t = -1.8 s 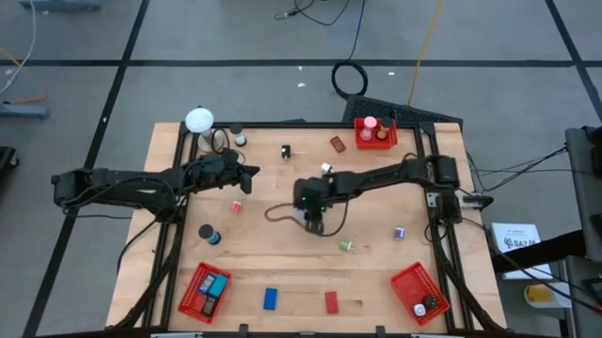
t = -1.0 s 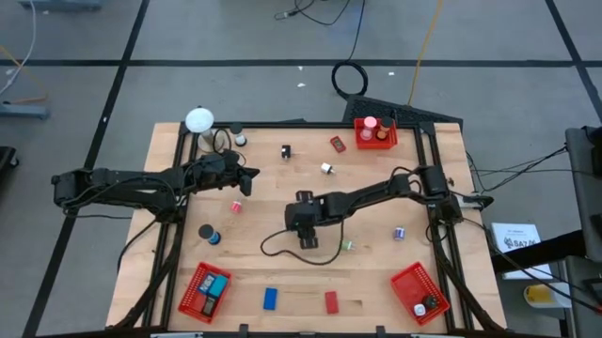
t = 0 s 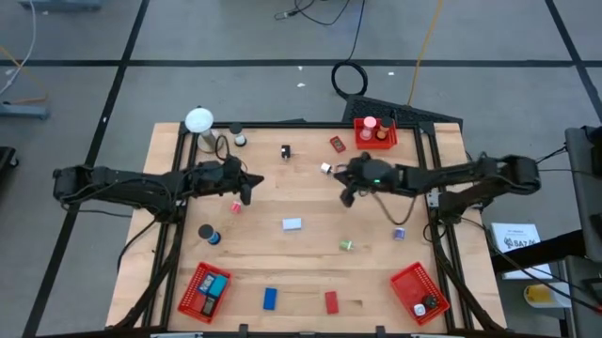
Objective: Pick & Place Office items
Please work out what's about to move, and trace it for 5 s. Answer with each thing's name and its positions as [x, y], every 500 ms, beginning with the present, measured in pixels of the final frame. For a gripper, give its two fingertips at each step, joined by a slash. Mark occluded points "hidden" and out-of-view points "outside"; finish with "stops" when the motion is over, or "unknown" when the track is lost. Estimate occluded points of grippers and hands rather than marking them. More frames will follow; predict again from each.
pale blue eraser: [292, 223] [292, 223] [292, 223] hidden hidden hidden [263, 236] [238, 259] [213, 282] [203, 292] hidden
robot's left gripper: [264, 178]/[264, 178] [269, 209]/[270, 209] [290, 208]/[293, 217] [296, 213]/[298, 230] [293, 216]/[296, 228] [284, 216]/[288, 224] [250, 243]/[255, 251] [206, 286]/[212, 293] [197, 292]/[204, 297] [193, 292]/[201, 297] [188, 292]/[203, 302]
robot's right gripper: [333, 177]/[334, 176] [353, 178]/[353, 178] [354, 180]/[355, 180] stops

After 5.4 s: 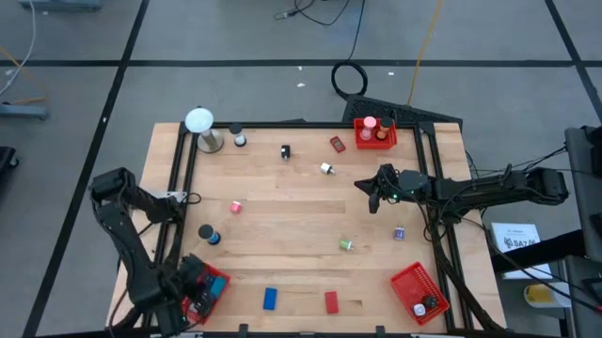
red basket with erasers: [204, 293] [203, 294] [201, 297] [199, 297] [198, 297] [198, 297] [198, 297] [197, 297] [194, 299] [192, 298] [199, 296]
robot's left gripper: [197, 279]/[204, 285] [204, 291]/[205, 291] [207, 292]/[207, 292] [211, 283]/[211, 283] [203, 276]/[204, 276] [204, 289]/[204, 289] [204, 298]/[204, 298] [198, 298]/[198, 299] [197, 302]/[197, 302] [209, 283]/[209, 283] [221, 281]/[221, 282]

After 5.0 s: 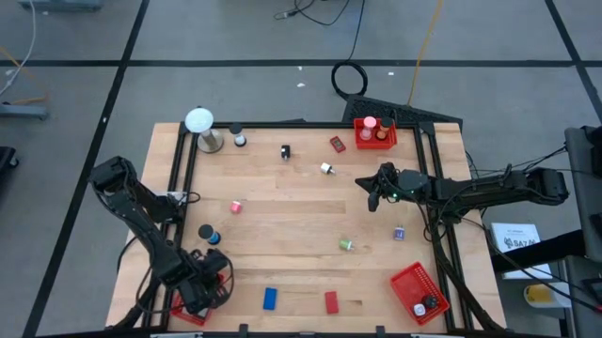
pink thread spool: [236, 207] [236, 207] [236, 207] hidden hidden hidden [292, 185] [325, 193] [329, 193] hidden hidden
robot's left gripper: [220, 281]/[220, 282] [228, 288]/[228, 288] [247, 218]/[247, 218] [232, 204]/[242, 208] [229, 209]/[242, 211] [247, 199]/[252, 202] [290, 185]/[295, 190] [325, 190]/[328, 197] [333, 188]/[336, 196] [333, 189]/[336, 197] [306, 178]/[312, 189]
robot's right gripper: [355, 180]/[355, 180] [355, 180]/[355, 180] [355, 180]/[355, 180] [354, 186]/[354, 186] [354, 186]/[354, 186] [353, 188]/[353, 188] [352, 200]/[353, 200] [337, 195]/[344, 194] [330, 192]/[338, 193] [325, 194]/[329, 194] [340, 200]/[345, 198]

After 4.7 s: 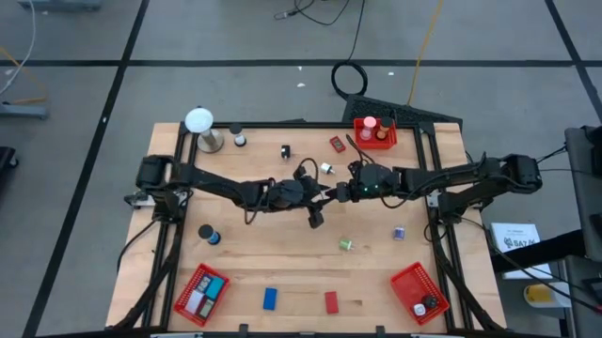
robot's left gripper: [330, 186]/[334, 196] [299, 183]/[304, 190] [292, 189]/[295, 192] [294, 188]/[294, 188] [292, 188]/[292, 188] [288, 189]/[289, 190] stops
robot's right gripper: [326, 194]/[330, 193] [353, 204]/[358, 201] [357, 209]/[365, 203] [364, 209]/[375, 201] [362, 208]/[368, 201] [364, 211]/[368, 204] [381, 239]/[386, 233] [409, 284]/[416, 279] [408, 295]/[415, 291] [408, 300]/[415, 296] [409, 305]/[419, 299]

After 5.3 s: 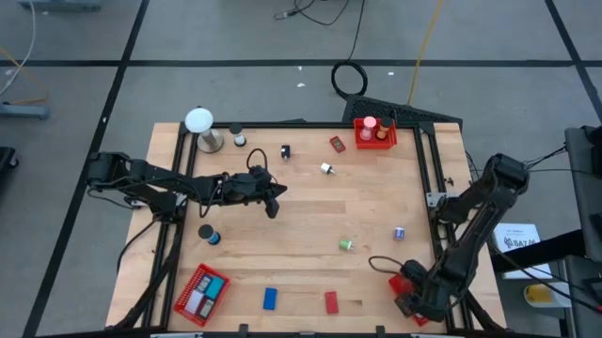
purple thread spool: [399, 233] hidden hidden [399, 233] [395, 235] [390, 236] [388, 237] hidden hidden hidden [324, 201]
robot's right gripper: [411, 308]/[422, 301] [406, 246]/[417, 245] [394, 234]/[411, 235] [392, 226]/[407, 228] [394, 228]/[401, 229] [358, 204]/[359, 203] [343, 204]/[344, 203] [378, 240]/[381, 228] [386, 245]/[386, 232] [373, 241]/[374, 233] [319, 205]/[320, 198]

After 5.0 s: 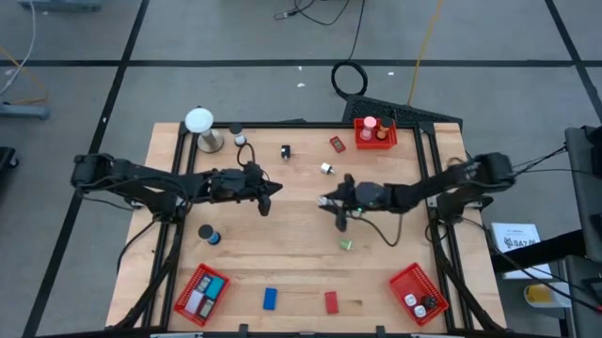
purple thread spool: [324, 201] [317, 201] [310, 202] [304, 202] [305, 202] [307, 202] [307, 202] hidden hidden hidden hidden
robot's left gripper: [283, 186]/[283, 186] [279, 189]/[279, 190] [274, 194]/[274, 194] [274, 196]/[274, 196] [275, 201]/[275, 201] [272, 191]/[272, 191] [268, 191]/[268, 191] [269, 195]/[269, 196] stops
robot's right gripper: [319, 205]/[320, 198] [297, 203]/[299, 197] [299, 206]/[300, 198] [299, 207]/[301, 198] [301, 205]/[304, 192] [319, 188]/[322, 186] [308, 199]/[316, 194] [302, 202]/[314, 194] stops

